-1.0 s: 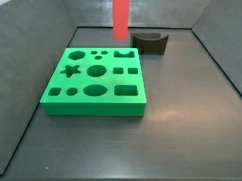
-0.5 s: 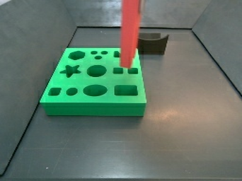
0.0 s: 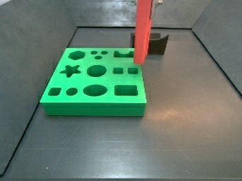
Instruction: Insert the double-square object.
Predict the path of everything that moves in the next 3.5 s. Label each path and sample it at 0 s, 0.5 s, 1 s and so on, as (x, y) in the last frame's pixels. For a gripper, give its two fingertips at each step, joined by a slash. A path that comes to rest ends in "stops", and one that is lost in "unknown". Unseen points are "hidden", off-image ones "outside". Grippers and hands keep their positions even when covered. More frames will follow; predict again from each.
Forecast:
red double-square peg: (144, 26) (141, 27) (138, 30) (135, 34) (131, 39) (126, 43) (128, 52) (132, 59)
green board with shaped holes: (96, 80) (96, 80) (96, 80) (96, 80) (96, 80) (95, 79) (97, 80) (101, 80)
robot gripper: (152, 19)/(138, 17) (148, 21)/(136, 18) (144, 25)/(135, 21) (138, 30)/(134, 25) (133, 35)/(131, 30) (126, 40)/(126, 34) (129, 49)/(128, 43) (134, 55)/(133, 49)

